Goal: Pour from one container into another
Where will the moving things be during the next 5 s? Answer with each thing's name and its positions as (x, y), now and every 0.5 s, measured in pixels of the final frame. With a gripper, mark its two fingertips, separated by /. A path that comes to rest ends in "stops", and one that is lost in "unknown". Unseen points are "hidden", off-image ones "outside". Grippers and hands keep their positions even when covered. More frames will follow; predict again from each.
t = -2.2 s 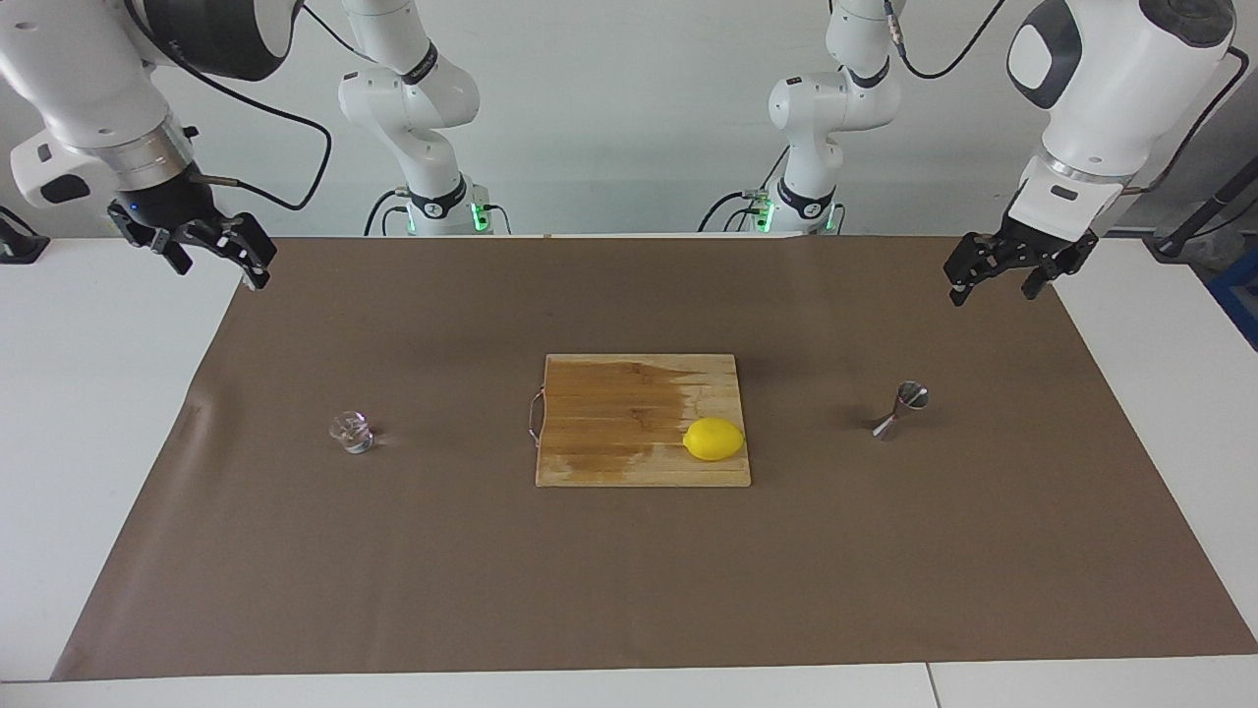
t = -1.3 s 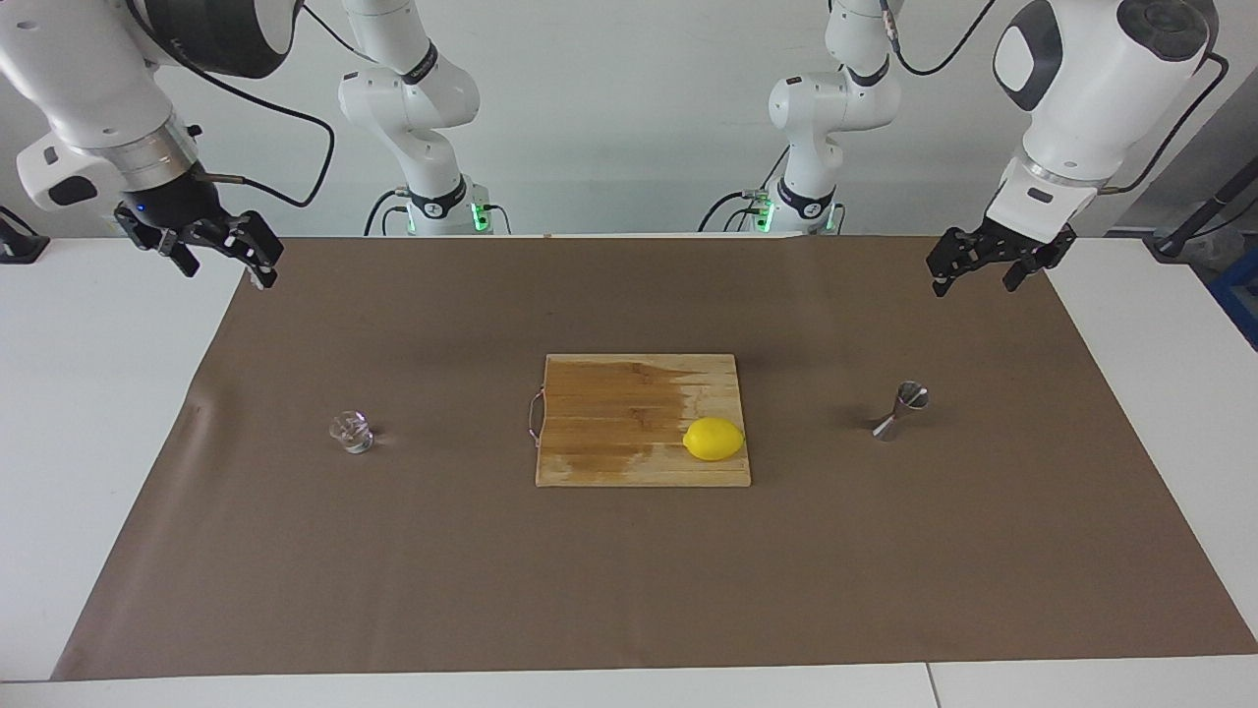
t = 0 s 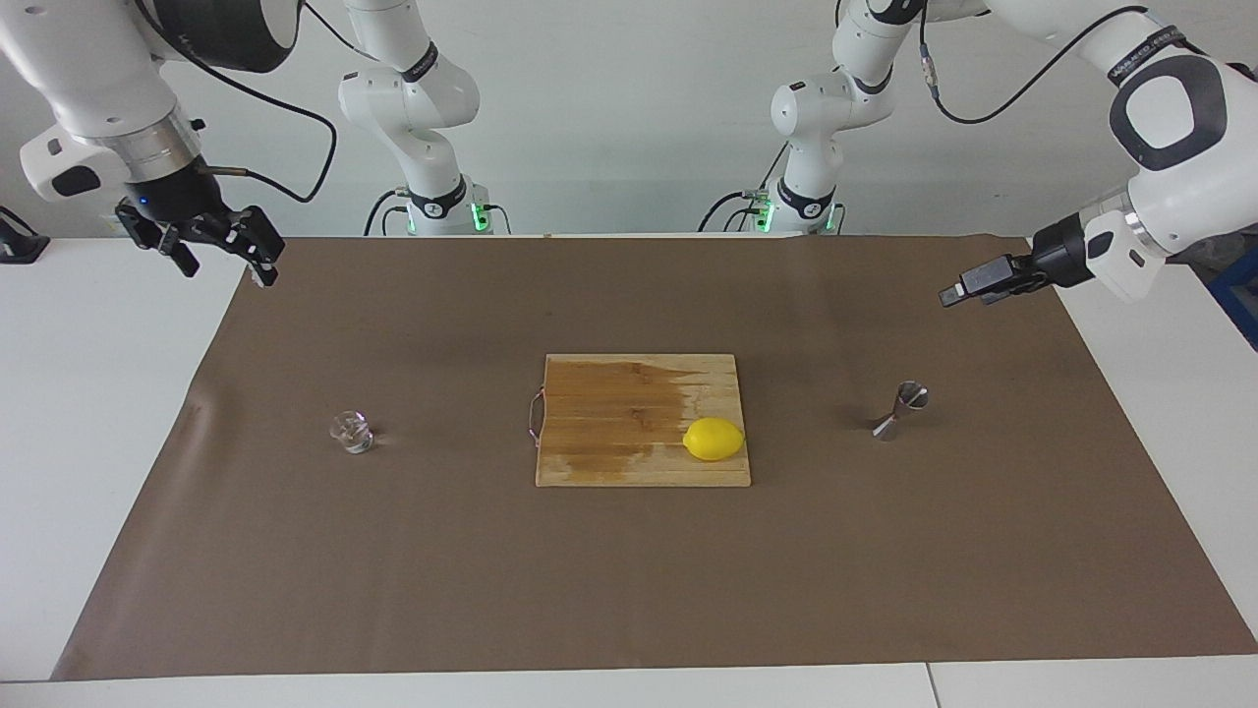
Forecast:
robot's left gripper: (948, 299)/(985, 298) (940, 325)/(965, 318) (914, 367)/(928, 347) (913, 393)/(916, 355) (934, 416)/(929, 371) (952, 432)/(939, 378) (951, 441)/(938, 386) (941, 439)/(929, 384) stops

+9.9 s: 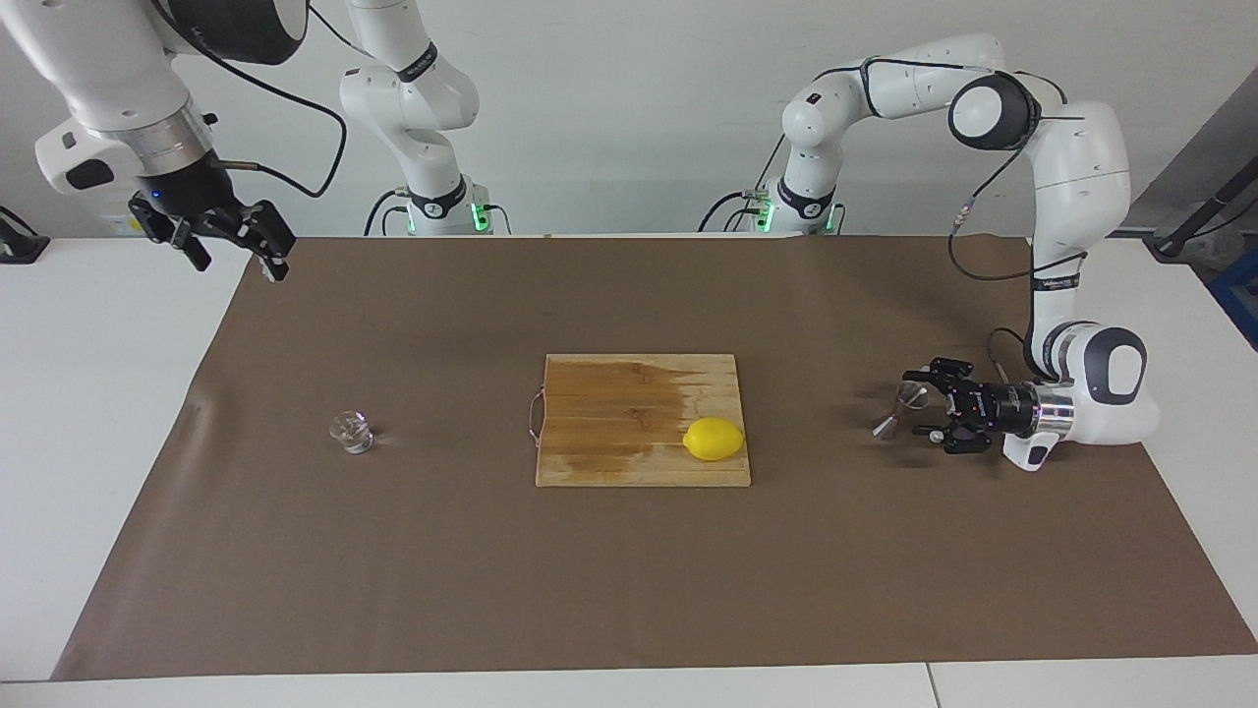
metal jigger: (900, 409) (900, 409) (900, 409) (900, 409) (898, 409) (887, 408) (859, 403) (807, 392) (751, 381) (700, 378) (665, 386)
robot's left gripper: (918, 429)/(908, 380) (919, 426)/(910, 378) (914, 418)/(907, 382) (911, 413)/(905, 386) (910, 413)/(905, 386) (904, 411)/(899, 384) (873, 406)/(870, 379) (818, 389)/(817, 361) (754, 380)/(755, 351) (701, 381)/(701, 352) (663, 387)/(662, 358)

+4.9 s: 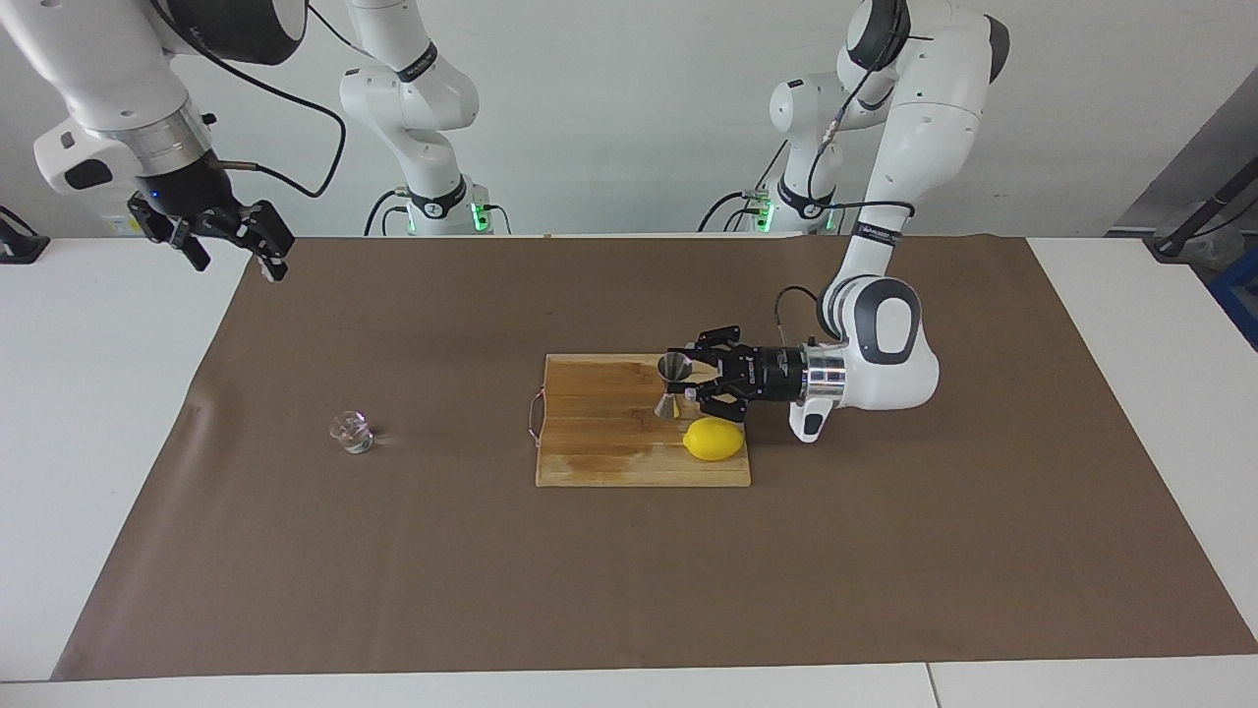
metal jigger: (670, 385) (655, 388) (648, 391) (640, 391) stops
robot's left gripper: (672, 387)/(671, 357) (656, 389)/(655, 361) (646, 393)/(646, 365) (638, 394)/(639, 367) (633, 394)/(634, 368) (633, 398)/(634, 364) (642, 409)/(643, 360) (670, 423)/(669, 374) (727, 436)/(727, 388) (742, 430)/(754, 391) (744, 409)/(776, 389)
robot's right gripper: (205, 265)/(278, 274) (200, 264)/(272, 274) (210, 265)/(280, 275) (214, 286)/(284, 295) (223, 321)/(295, 321) (239, 355)/(308, 337) (242, 386)/(300, 350) (250, 417)/(300, 372) (276, 438)/(315, 389) (312, 444)/(341, 393) (325, 450)/(350, 399)

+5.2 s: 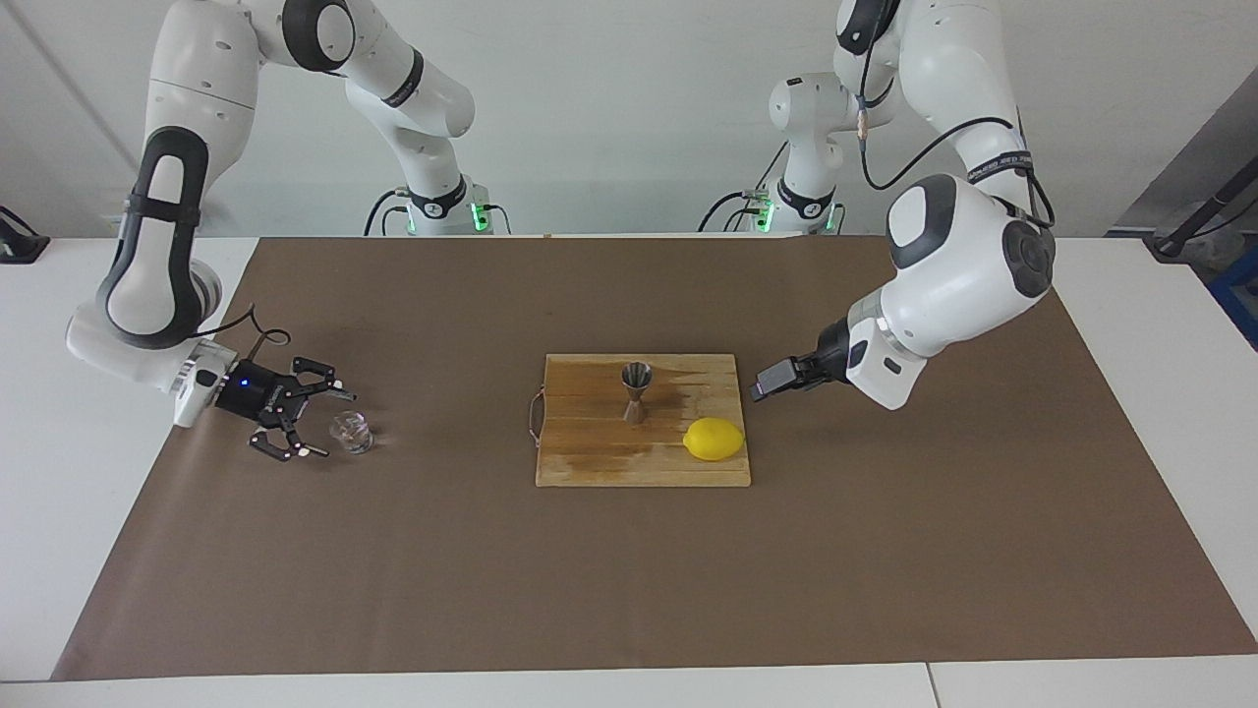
small clear glass: (352, 431) (352, 431) (352, 431) (352, 431) (352, 431) (352, 433) (352, 434) (350, 436) (343, 443) (400, 408) (473, 400)
robot's left gripper: (757, 394)/(802, 385) (786, 370)/(847, 369) (837, 348)/(903, 355) (869, 283)/(938, 287) (899, 255)/(965, 256) (930, 259)/(994, 257) (928, 257)/(991, 255) (929, 257)/(992, 255) (929, 262)/(992, 259) (935, 265)/(997, 262) (946, 255)/(1010, 254)
robot's right gripper: (329, 453)/(354, 402) (333, 459)/(357, 408) (343, 463)/(365, 412) (343, 463)/(365, 414) (342, 463)/(363, 416) (346, 459)/(363, 421) (347, 459)/(363, 423) (351, 456)/(363, 429) (344, 466)/(359, 438) (399, 430)/(413, 400) (485, 424)/(496, 395)

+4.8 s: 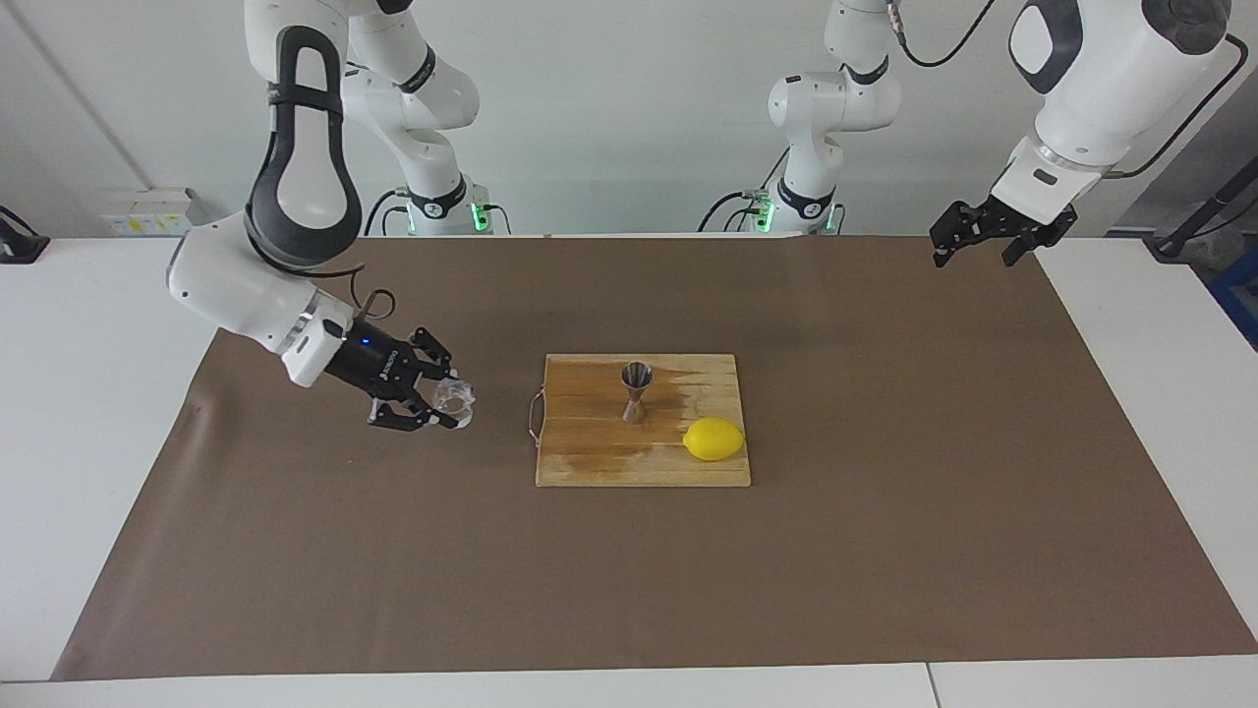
small clear glass: (450, 401) (506, 399) (574, 382) (600, 365) (596, 358) (601, 354) (603, 350) (607, 346) (612, 348) (614, 360) (618, 365)
robot's right gripper: (454, 424)/(466, 395) (513, 423)/(524, 394) (577, 408)/(586, 380) (602, 390)/(609, 363) (595, 385)/(603, 358) (599, 381)/(607, 354) (592, 376)/(601, 350) (602, 370)/(611, 344) (603, 371)/(613, 346) (604, 386)/(614, 360) (606, 395)/(617, 369)

